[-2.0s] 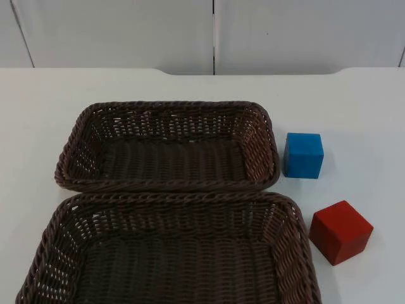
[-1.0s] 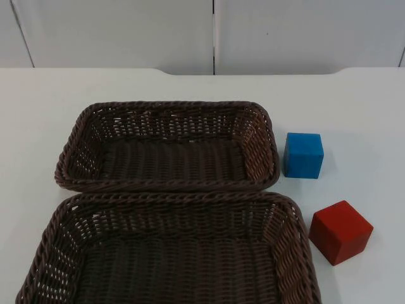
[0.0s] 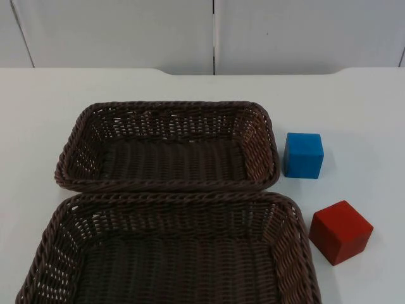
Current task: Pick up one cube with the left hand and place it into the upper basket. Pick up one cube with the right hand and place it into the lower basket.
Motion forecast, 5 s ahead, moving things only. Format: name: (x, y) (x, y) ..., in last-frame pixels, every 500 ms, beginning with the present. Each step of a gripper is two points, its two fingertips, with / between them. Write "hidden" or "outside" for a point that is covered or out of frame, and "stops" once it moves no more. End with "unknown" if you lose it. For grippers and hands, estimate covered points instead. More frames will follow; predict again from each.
robot's left gripper: outside outside outside outside outside outside outside/(93, 4) (126, 1)/(178, 17) (207, 32)/(251, 53) (281, 81)/(321, 112) (306, 107)/(340, 144)

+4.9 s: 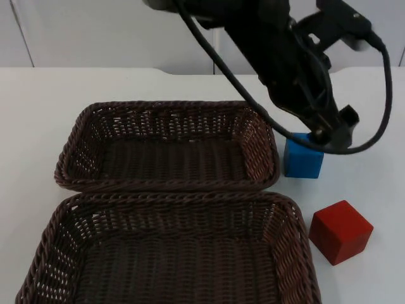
blue cube: (303, 155) (303, 155) (303, 158) (303, 160) (313, 123) (323, 79) (324, 64) (307, 44) (228, 55) (166, 78) (127, 93)
robot's left gripper: (304, 106)/(339, 142) (312, 130)/(342, 166) (304, 137)/(328, 176) (307, 143)/(321, 168) (313, 120)/(327, 142) (324, 50)/(347, 69) (320, 51)/(345, 68) (311, 18)/(339, 33) (222, 32)/(248, 41) (136, 72)/(163, 78) (115, 79)/(143, 84)

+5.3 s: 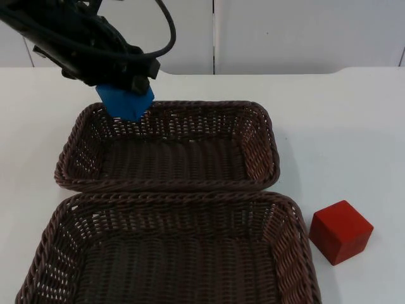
blue cube: (125, 96) (140, 134) (147, 149) stops
robot's left gripper: (113, 82)/(141, 88) (127, 123)/(152, 130) (136, 137)/(161, 145) (125, 107)/(172, 120) (112, 21)/(168, 32) outside outside outside/(74, 17) outside/(26, 16) outside outside

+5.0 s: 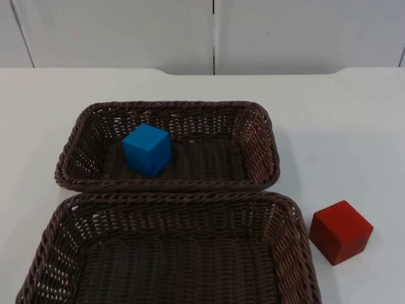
red cube: (340, 232) (340, 232) (340, 232) (340, 232) (340, 232) (340, 232) (340, 232) (340, 232) (340, 232) (341, 227) (350, 197)
robot's right gripper: outside outside outside outside outside outside outside (336, 218)/(378, 186) (328, 237)/(370, 208) (334, 242)/(361, 223) (341, 213)/(364, 197)

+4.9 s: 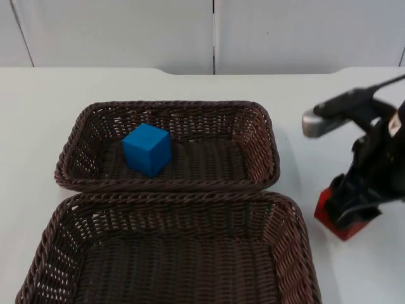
red cube: (346, 208) (369, 156) (387, 115) (384, 115) (359, 132) (296, 199) (257, 228) (225, 246) (193, 265) (186, 269) (186, 269)
robot's right gripper: (338, 227)/(360, 211) (368, 173)/(393, 156) (386, 130)/outside (384, 128)/outside (367, 133)/(396, 123) (298, 214)/(322, 192) (212, 240)/(235, 213) (174, 255)/(196, 228) (179, 282)/(200, 254) (169, 278)/(203, 233) (153, 197)/(194, 156)

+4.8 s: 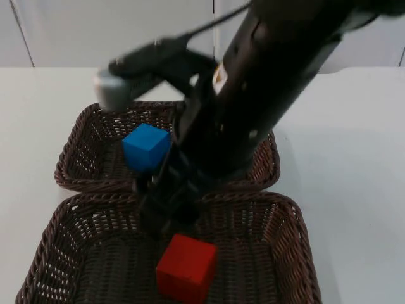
robot's right gripper: (156, 225)/(194, 182) (154, 176)/(197, 136) (221, 167)/(265, 122) (333, 133)/(368, 81) outside outside outside outside outside outside outside

